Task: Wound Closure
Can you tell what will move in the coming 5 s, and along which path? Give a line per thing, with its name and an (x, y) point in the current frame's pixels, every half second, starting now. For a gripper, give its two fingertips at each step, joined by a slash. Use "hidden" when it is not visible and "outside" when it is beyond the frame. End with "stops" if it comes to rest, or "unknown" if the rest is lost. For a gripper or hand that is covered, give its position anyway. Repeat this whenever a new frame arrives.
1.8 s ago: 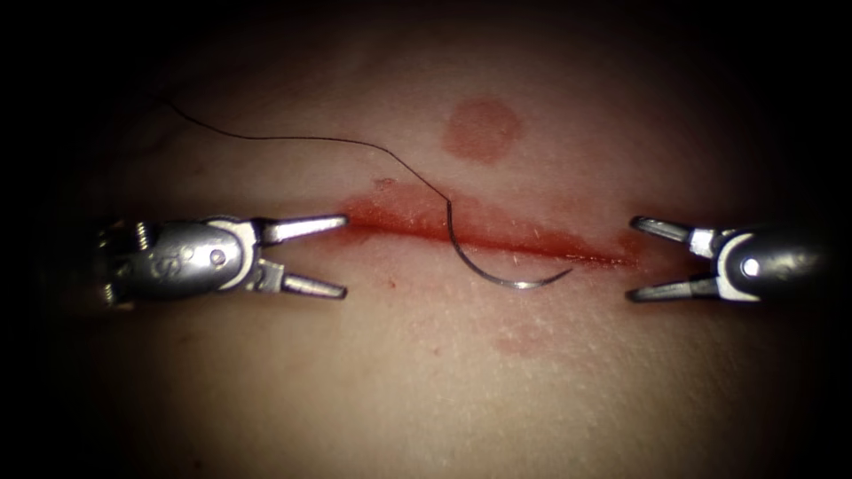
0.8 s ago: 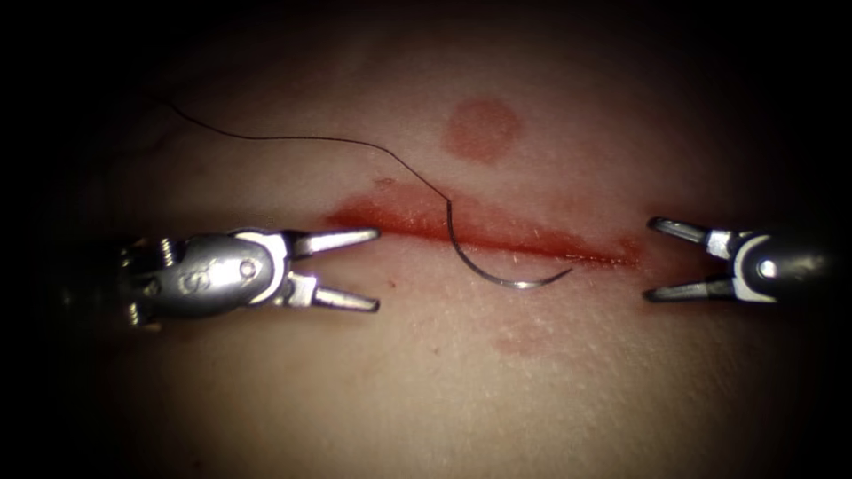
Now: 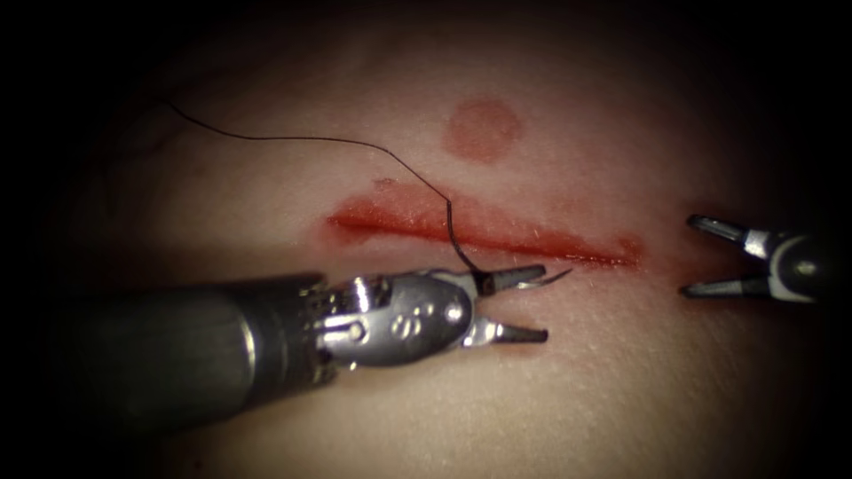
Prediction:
curved suture needle: (493, 261) (493, 261) (493, 261) (493, 261) (493, 261) (489, 255) (486, 250) (483, 245) (459, 226) (438, 232) (442, 253)
black suture thread: (309, 138) (309, 138) (309, 138) (309, 138) (309, 138) (310, 128) (311, 117) (311, 106) (295, 81) stops
left gripper: (545, 271)/(547, 337) (556, 269)/(560, 326) (546, 260)/(549, 313) (543, 259)/(546, 306) (546, 263)/(549, 303) (539, 265)/(541, 296) (532, 266)/(533, 288) (526, 267)/(526, 281) (497, 258)/(495, 272) (468, 271)/(466, 286) (462, 297)/(459, 315)
right gripper: (688, 220)/(680, 290) (690, 221)/(680, 291) (687, 223)/(677, 294) (684, 226)/(674, 297) (680, 229)/(671, 299) (680, 230)/(670, 301) (679, 231)/(670, 302) (679, 232)/(670, 303) (677, 226)/(668, 299) (609, 224)/(603, 295) (590, 220)/(586, 283)

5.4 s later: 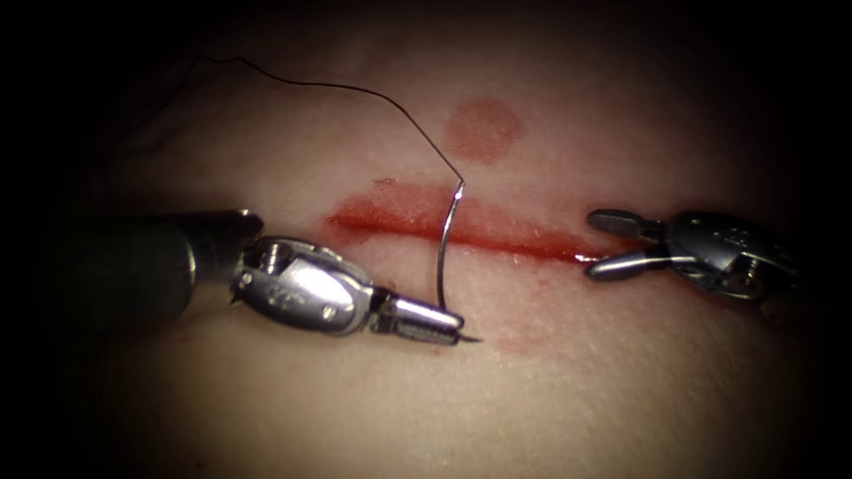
curved suture needle: (450, 273) (459, 271) (462, 274) (465, 277) (467, 279) (465, 281) (462, 283) (461, 288) (460, 294) (464, 298) (465, 300)
black suture thread: (296, 82) (304, 81) (308, 79) (312, 78) (315, 76) (307, 78) (299, 79) stops
left gripper: (462, 321)/(458, 339) (470, 322)/(466, 339) (471, 326)/(467, 345) (473, 331)/(468, 350) (474, 335)/(469, 355) (476, 340)/(470, 359) (478, 344)/(471, 364) (475, 349)/(469, 368) (474, 355)/(467, 372) (478, 358)/(472, 377) (480, 359)/(475, 377)
right gripper: (587, 217)/(586, 273) (535, 212)/(532, 265) (512, 214)/(512, 266) (489, 216)/(492, 267) (466, 218)/(471, 269) (465, 220)/(472, 271) (465, 222)/(474, 272) (463, 228)/(473, 279) (457, 234)/(468, 284) (437, 234)/(449, 283) (435, 241)/(447, 289)

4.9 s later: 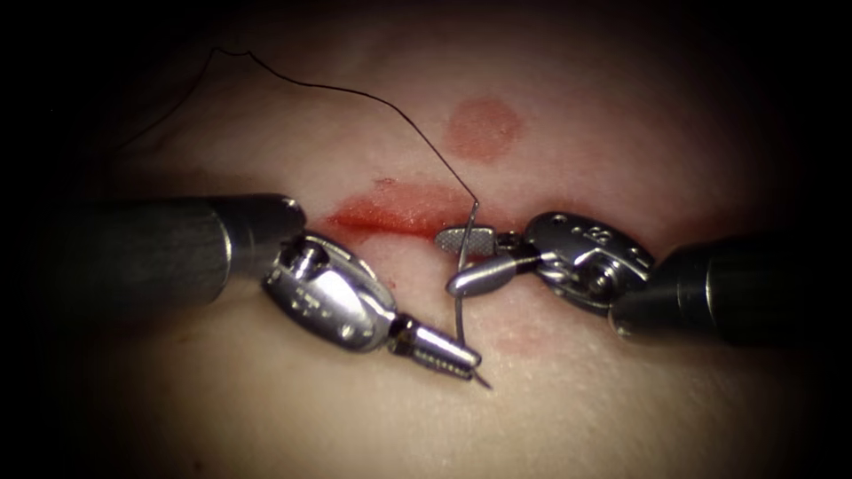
curved suture needle: (465, 299) (467, 302) (467, 315) (471, 311) (471, 294) (481, 284) (480, 255) (442, 220) (396, 177) (380, 145) (369, 131)
black suture thread: (300, 85) (298, 87) (306, 84) (322, 65) (344, 31) (353, 19) (393, 13) (437, 48) (383, 41) (336, 44) (294, 57)
left gripper: (479, 358)/(474, 377) (485, 362)/(478, 381) (481, 374)/(474, 391) (485, 367)/(474, 396) (478, 307)/(452, 383) (468, 305)/(445, 386) (422, 298)/(400, 378) (368, 238)/(359, 302) (310, 217)/(310, 235) (324, 239)/(324, 255) (332, 251)/(332, 267)
right gripper: (435, 239)/(447, 287) (434, 246)/(447, 294) (437, 263)/(443, 281) (444, 253)/(449, 267) (456, 241)/(459, 253) (472, 228)/(476, 241) (474, 195)/(477, 208) (437, 154)/(438, 167) (389, 110)/(388, 124) (359, 87)/(360, 102) (337, 82)/(339, 97)

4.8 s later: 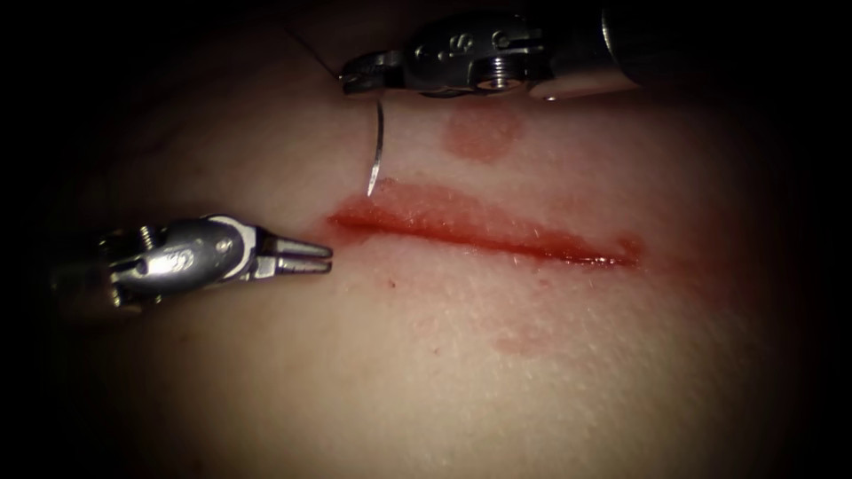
curved suture needle: (370, 125) (366, 141) (363, 138) (362, 138) (362, 140) (362, 144) (362, 147) (362, 152) (361, 157) (360, 162) (359, 168)
black suture thread: (307, 47) (273, 73) (262, 80) (257, 83) (252, 88) (249, 96) (246, 106) (242, 121) (239, 137) (235, 151) (234, 161)
right gripper: (341, 73)/(343, 88) (332, 94)/(333, 110) (329, 93)/(328, 112) (329, 95)/(329, 114) (329, 100)/(331, 118) (329, 106)/(332, 124) (329, 113)/(333, 130) (329, 119)/(334, 137) (330, 125)/(336, 144) (330, 132)/(337, 151) (330, 140)/(337, 158)

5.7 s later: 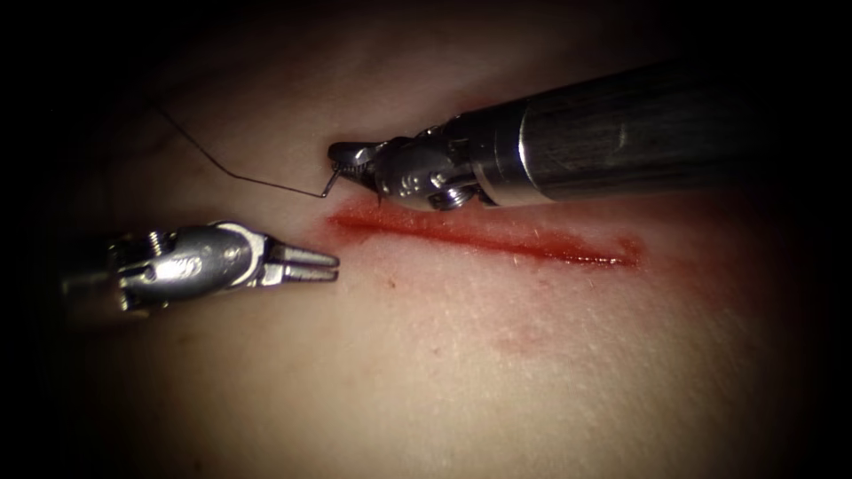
curved suture needle: (357, 177) (361, 170) (362, 168) (359, 179) (355, 194) (358, 205) (364, 202) (367, 196) stops
black suture thread: (232, 174) (237, 166) (239, 163) (231, 175) (222, 192) (222, 202) (232, 193) (239, 181) (237, 177) (236, 172) (241, 168)
left gripper: (339, 261)/(338, 275) (339, 261)/(338, 277) (339, 262)/(338, 278) (339, 264)/(338, 278) (339, 265)/(338, 279) (345, 258)/(343, 273) (356, 248)/(355, 263) (362, 239)/(363, 252) (364, 235)/(366, 247) (369, 246)/(370, 258) (375, 256)/(375, 267)
right gripper: (329, 150)/(337, 169) (333, 142)/(339, 161) (335, 141)/(341, 159) (332, 154)/(339, 171) (329, 170)/(335, 188) (331, 183)/(338, 200) (337, 180)/(344, 197) (341, 172)/(347, 190) stops

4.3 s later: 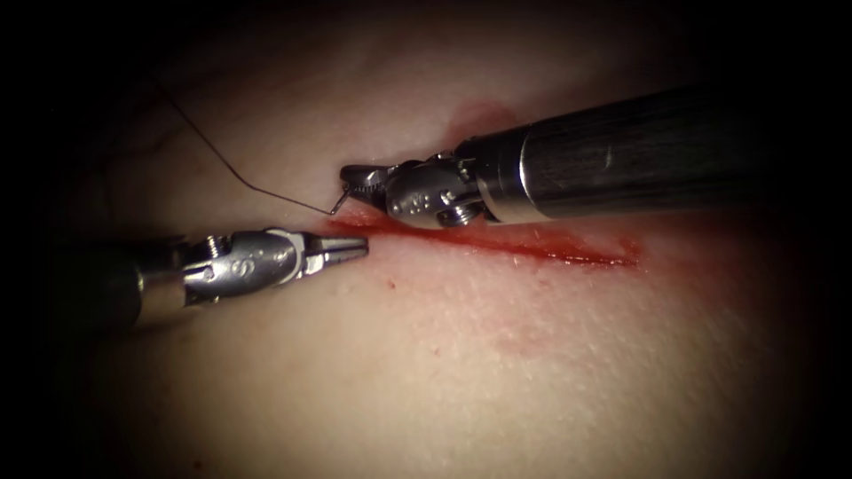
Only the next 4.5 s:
curved suture needle: (367, 196) (370, 196) (371, 194) (374, 192) (371, 195) (369, 198) (369, 194) (372, 185) (369, 180) (368, 175)
black suture thread: (236, 174) (237, 169) (246, 166) (253, 153) (249, 156) (244, 160) (250, 148) (264, 127) (266, 114) (272, 101)
left gripper: (367, 241)/(369, 253) (371, 254)/(373, 266) (379, 258)/(379, 269) (381, 253)/(382, 263) (378, 254)/(379, 265) (375, 256)/(375, 266) stops
right gripper: (341, 173)/(347, 190) (343, 174)/(350, 190) (346, 170)/(353, 188) (347, 165)/(354, 182) (342, 169)/(348, 187) (337, 174)/(342, 192) (340, 169)/(343, 188) (347, 159)/(348, 177) (342, 151)/(339, 166) (343, 145)/(340, 160)

